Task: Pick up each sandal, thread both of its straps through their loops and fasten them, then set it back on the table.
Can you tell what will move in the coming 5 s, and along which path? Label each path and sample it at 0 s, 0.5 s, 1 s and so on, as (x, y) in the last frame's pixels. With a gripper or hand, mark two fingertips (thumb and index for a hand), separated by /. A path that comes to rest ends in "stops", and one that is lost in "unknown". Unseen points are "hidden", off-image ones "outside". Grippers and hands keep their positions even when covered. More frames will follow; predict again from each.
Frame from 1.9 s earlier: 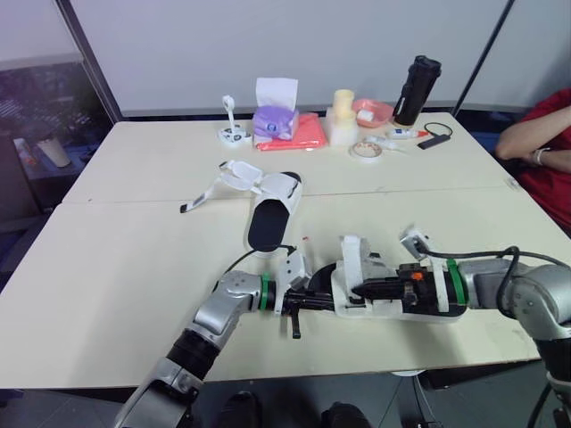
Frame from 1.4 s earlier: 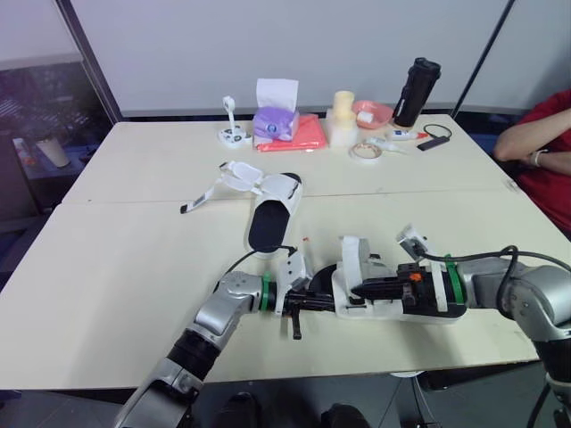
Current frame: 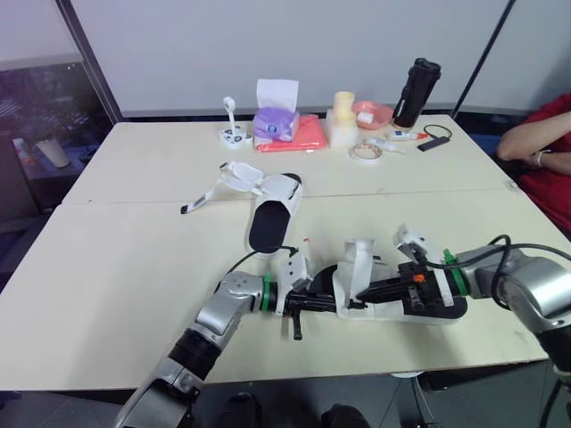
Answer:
right gripper: (355, 297)/(358, 295) (352, 314)/(356, 288) (347, 295)/(352, 278) (347, 283)/(352, 282) (344, 298)/(358, 285) (356, 336)/(369, 313) (356, 351)/(370, 325) (346, 333)/(358, 318) (353, 341)/(357, 337) (355, 346)/(359, 342) (339, 266)/(344, 266)

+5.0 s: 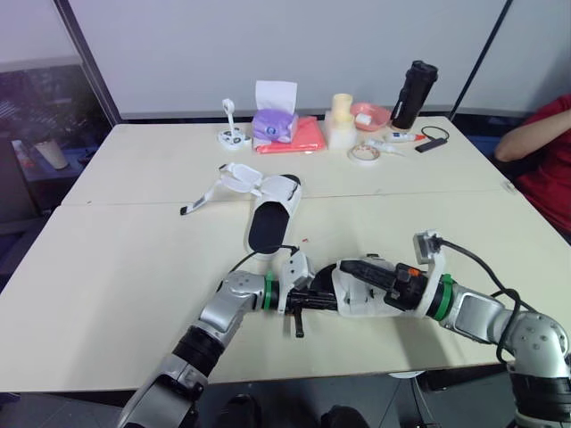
white and black sandal: (385, 289) (385, 288) (386, 289) (386, 288) (385, 288) (385, 288) (375, 284) (379, 286) (379, 280) (420, 234) (449, 221)
white and black sandal: (269, 206) (269, 206) (269, 206) (269, 206) (269, 206) (269, 206) (256, 207) (260, 203) stops
left gripper: (356, 303)/(354, 300) (356, 303)/(354, 300) (358, 303)/(356, 300) (358, 303)/(356, 300) (358, 302)/(356, 300) (358, 302)/(356, 300) (326, 301)/(324, 299) (302, 268)/(300, 267) (306, 266)/(304, 264) (316, 250)/(314, 248) (321, 234)/(319, 232)
right gripper: (339, 266)/(344, 266) (352, 226)/(366, 216) (334, 254)/(341, 241) (343, 241)/(345, 237) (342, 250)/(344, 246) (344, 256)/(358, 235) (396, 277)/(406, 270) (386, 278)/(391, 284) (367, 273)/(373, 280) (413, 213)/(414, 220) (446, 181)/(443, 190)

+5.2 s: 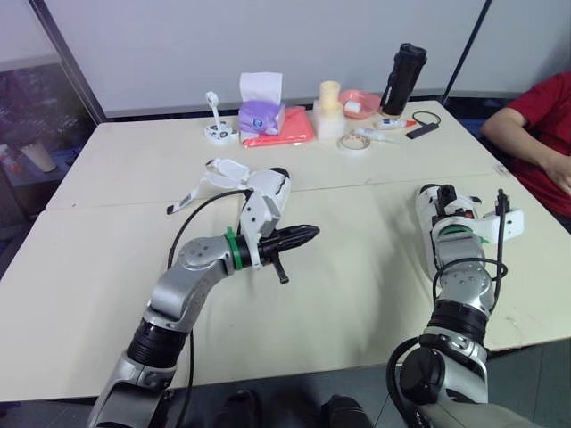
white and black sandal: (258, 203) (256, 205) (260, 203) (260, 203) (261, 210) (264, 223) (273, 258) (272, 271) stops
left gripper: (320, 230)/(318, 228) (264, 235)/(258, 230) (239, 169)/(229, 168) (260, 170)/(255, 181) (272, 183)/(268, 196) (278, 202)/(272, 212) (288, 251)/(280, 258) (290, 263)/(282, 272) (269, 246)/(264, 278) (247, 218)/(255, 262) (244, 227)/(262, 251)
right gripper: (446, 185)/(443, 195) (421, 213)/(429, 219) (351, 229)/(363, 227) (342, 216)/(357, 215) (343, 223)/(361, 219) (352, 244)/(372, 233) (353, 247)/(372, 235) (353, 259)/(371, 242) (351, 275)/(360, 261) (336, 286)/(341, 278) (325, 292)/(328, 288)

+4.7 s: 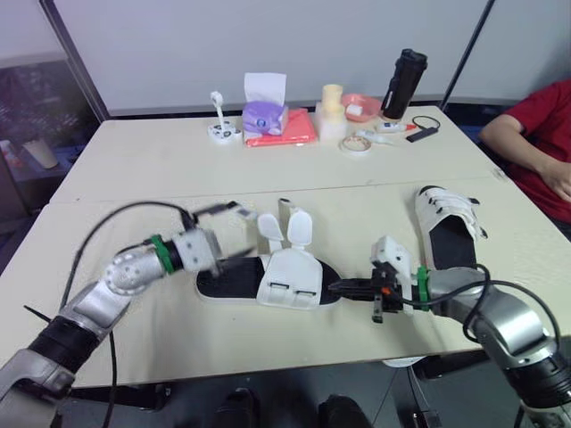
left gripper: (237, 204)/(254, 250) (249, 242)/(268, 252) (258, 221)/(271, 229) (266, 200)/(273, 205) (272, 191)/(275, 193) (270, 222)/(272, 218) (266, 228)/(270, 214) (255, 229)/(252, 205) (241, 224)/(225, 200) (261, 230)/(257, 229) (280, 231)/(275, 231)
right gripper: (327, 288)/(331, 284) (324, 295)/(326, 291) (317, 292)/(319, 288) (310, 288)/(312, 285) (304, 285)/(306, 282) (305, 283)/(307, 281) (304, 282)/(306, 279) (303, 280)/(305, 278) stops

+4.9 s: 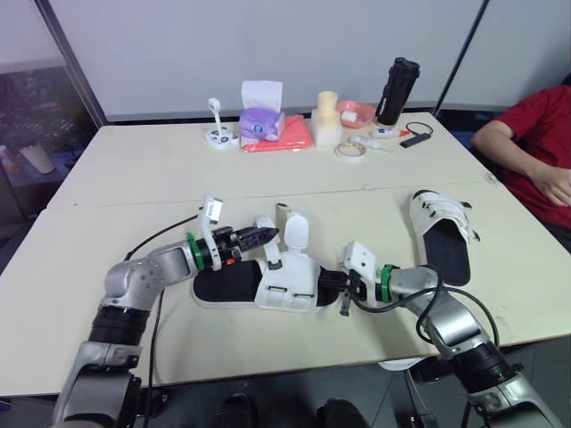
left gripper: (279, 231)/(275, 231) (281, 230)/(276, 232) (284, 237)/(279, 238) (288, 248)/(284, 248) (293, 259)/(288, 259) (295, 258)/(291, 258) (295, 249)/(291, 251) (295, 256)/(290, 257) (294, 263)/(289, 263) (290, 279)/(285, 274) (284, 301)/(278, 287)

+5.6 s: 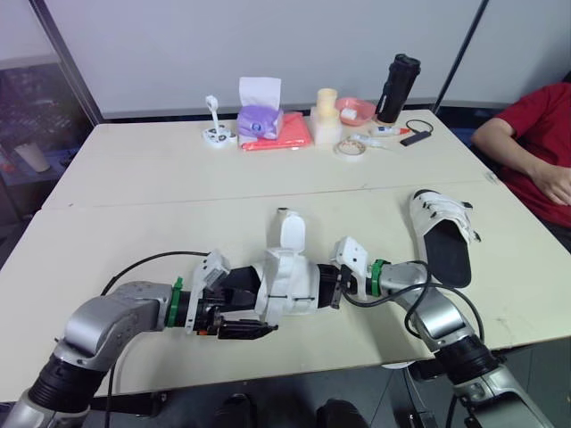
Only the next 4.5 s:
left gripper: (277, 328)/(269, 302) (266, 337)/(257, 304) (266, 337)/(261, 304) (276, 335)/(271, 304) (280, 331)/(278, 312) (275, 327)/(273, 322) (273, 332)/(271, 328) (283, 265)/(279, 266) (282, 235)/(275, 235) (277, 218)/(267, 215)
human hand: (569, 172)/(569, 185) (569, 172)/(569, 185) (569, 172)/(569, 185) (569, 172)/(569, 185) (569, 163)/(569, 176) (569, 124)/(569, 136) (568, 115)/(569, 128) (569, 114)/(569, 129) outside outside

